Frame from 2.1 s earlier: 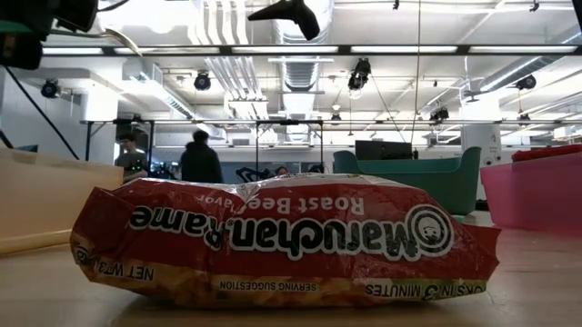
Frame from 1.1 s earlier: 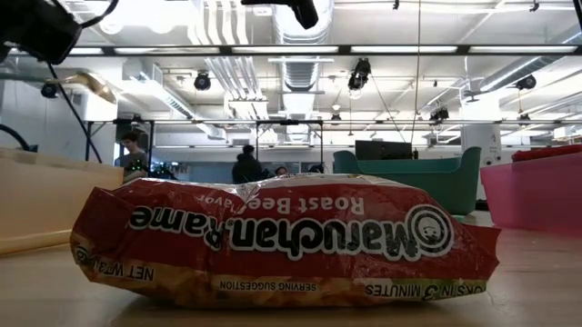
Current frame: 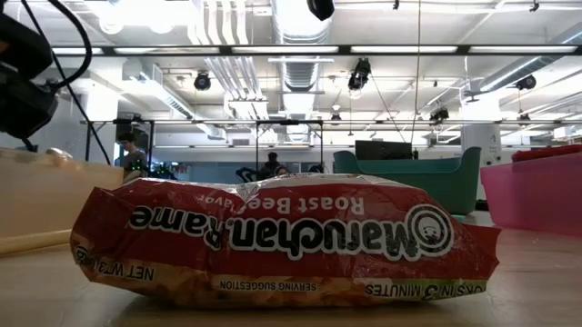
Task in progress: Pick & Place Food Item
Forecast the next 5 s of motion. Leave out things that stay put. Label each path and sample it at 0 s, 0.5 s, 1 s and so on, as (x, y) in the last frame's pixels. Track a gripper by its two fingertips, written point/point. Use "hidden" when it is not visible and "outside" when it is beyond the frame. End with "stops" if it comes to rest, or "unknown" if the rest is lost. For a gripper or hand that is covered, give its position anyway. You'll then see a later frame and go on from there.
gold spoon with green handle: (29, 157) (38, 164) (47, 171) hidden hidden hidden hidden hidden hidden hidden hidden
robot's left gripper: outside outside outside outside outside outside outside outside outside (88, 71)/(98, 25) (123, 69)/(130, 31)
robot's right gripper: outside outside outside/(259, 2) outside/(260, 6) outside/(260, 6) outside/(260, 6) outside/(260, 6) outside/(263, 11) (268, 13)/(286, 37) (294, 63)/(315, 78) (293, 77)/(313, 87)

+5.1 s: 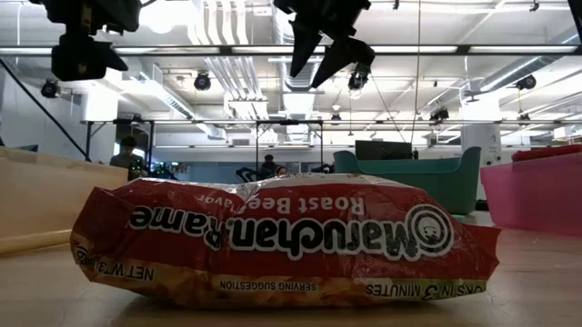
robot's left gripper: (127, 70)/(134, 33) (138, 77)/(145, 44) (136, 77)/(143, 44) (133, 79)/(139, 46) (116, 87)/(122, 54) (113, 87)/(118, 54) stops
robot's right gripper: (294, 77)/(313, 87) (311, 96)/(340, 106) (299, 101)/(334, 118) (287, 135)/(308, 152) (259, 168)/(288, 175) (265, 195)/(290, 193) (274, 211)/(288, 206) (280, 211)/(289, 208) (280, 194)/(282, 194) (291, 205)/(294, 206) (286, 200)/(293, 201)

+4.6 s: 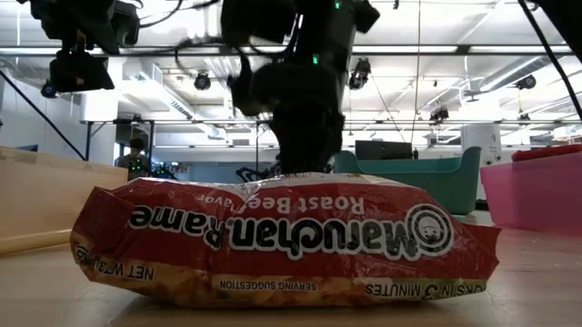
small glass spice jar: hidden hidden hidden hidden hidden hidden hidden (256, 104) (248, 29) hidden hidden
robot's left gripper: (112, 88)/(116, 56) (112, 88)/(116, 56) (110, 90)/(114, 57) (108, 91)/(112, 59) (108, 91)/(112, 59) (108, 91)/(112, 59) (107, 91)/(112, 59) (132, 75)/(132, 40) (196, 17)/outside outside outside
robot's right gripper: (287, 203)/(292, 204) (287, 200)/(295, 201) (278, 181)/(283, 178) (292, 203)/(290, 198) (301, 213)/(298, 206) (313, 226)/(305, 216) (304, 223)/(300, 216) (242, 99)/(253, 109) (232, 12)/(246, 31) outside outside

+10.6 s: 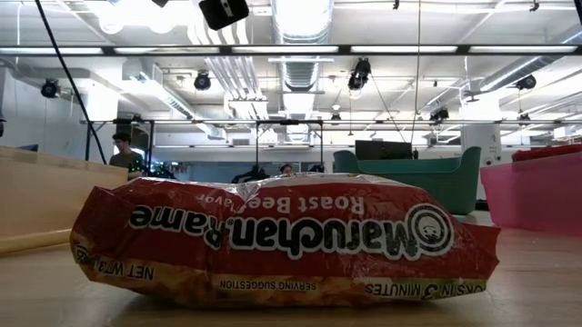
small glass spice jar: hidden hidden hidden hidden hidden hidden (246, 5) (315, 32) (433, 42) (530, 45) hidden
robot's right gripper: outside outside outside outside outside outside outside (310, 21)/(320, 40) (413, 18)/(423, 31) (538, 44)/(554, 53) outside

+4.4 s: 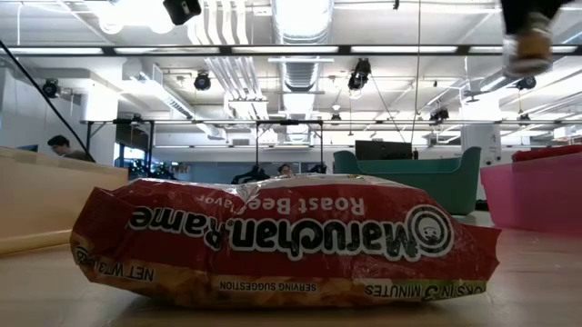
red food package: (548, 167) (548, 167) (548, 167) (548, 167) (546, 167) (537, 168) (528, 167) (518, 166) stops
robot's right gripper: (518, 35)/(533, 44) outside outside outside outside (575, 182)/outside (567, 194)/outside (558, 194)/outside (544, 159)/outside (483, 78)/(524, 86) (411, 106)/(429, 110)

